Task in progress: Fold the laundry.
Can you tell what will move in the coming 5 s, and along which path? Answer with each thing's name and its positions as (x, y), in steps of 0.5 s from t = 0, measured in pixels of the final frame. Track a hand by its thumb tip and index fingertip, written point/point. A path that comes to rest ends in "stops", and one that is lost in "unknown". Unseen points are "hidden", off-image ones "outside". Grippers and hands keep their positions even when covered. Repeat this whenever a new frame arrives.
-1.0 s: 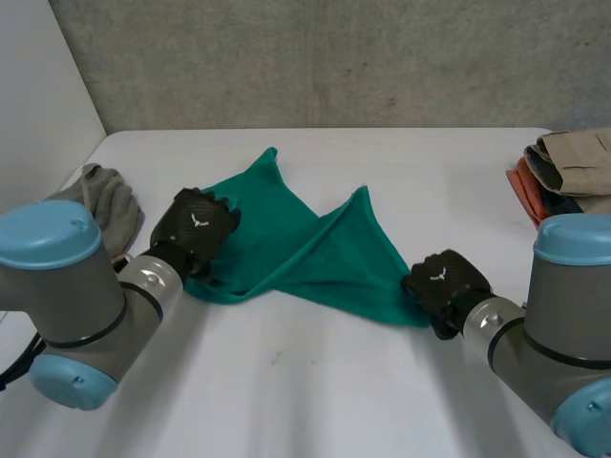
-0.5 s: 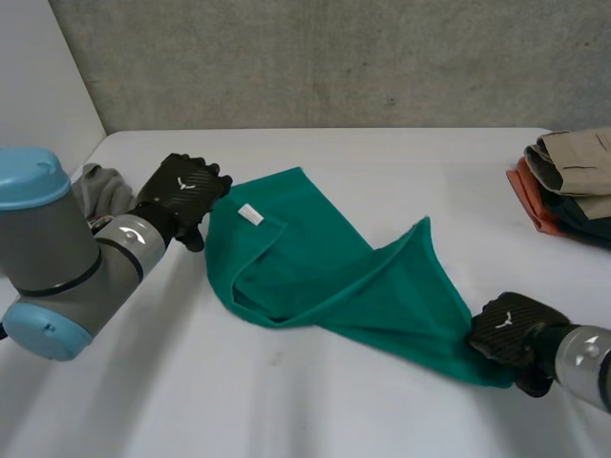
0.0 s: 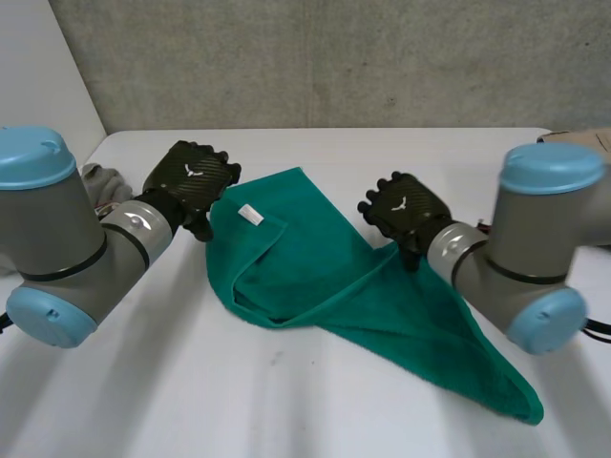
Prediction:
green towel: (355, 292) (366, 282) (379, 261) (368, 244) (358, 227) (321, 146) (306, 198) (301, 244) (306, 249) (310, 238) (314, 210)
left robot hand: (206, 238)/(236, 177) (196, 236)/(236, 176) (206, 243)/(255, 192) (221, 241)/(259, 200) (236, 239)/(262, 207) (201, 116)/(213, 92) (214, 229)/(222, 203) (193, 252)/(229, 197) (211, 259)/(245, 225) (194, 233)/(215, 212) (119, 158)/(134, 127)
right robot hand: (411, 267)/(364, 215) (394, 230)/(365, 202) (399, 171)/(368, 140) (411, 150)/(385, 122) (423, 128)/(402, 103) (461, 79)/(449, 54) (433, 186)/(417, 156) (430, 258)/(411, 230) (441, 280)/(420, 251) (472, 259)/(451, 233) (564, 174)/(539, 151)

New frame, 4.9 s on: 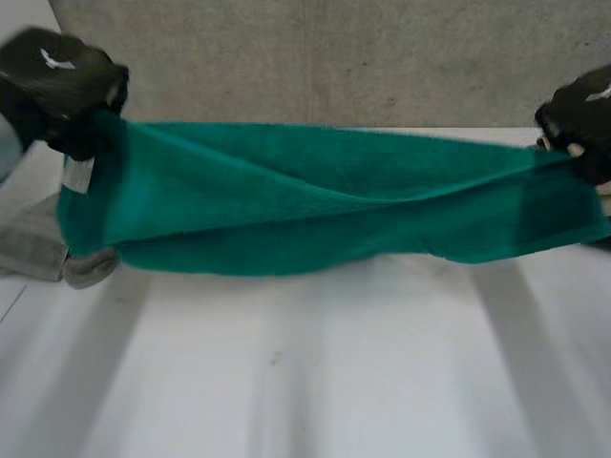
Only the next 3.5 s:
green towel: (306, 196) (344, 267) (326, 244) (316, 230) (315, 219) (313, 187) (338, 234) (349, 65)
left robot hand: (101, 147)/(117, 113) (189, 204)/(201, 182) (194, 228)/(204, 206) (193, 245)/(204, 222) (160, 215)/(170, 190) (93, 129)/(98, 105) (136, 166)/(142, 147) outside
right robot hand: (578, 171)/(551, 147) (508, 185)/(491, 167) (476, 232)/(457, 209) (459, 263)/(440, 237) (496, 244)/(477, 217) (582, 185)/(561, 158) (543, 189)/(522, 168) outside

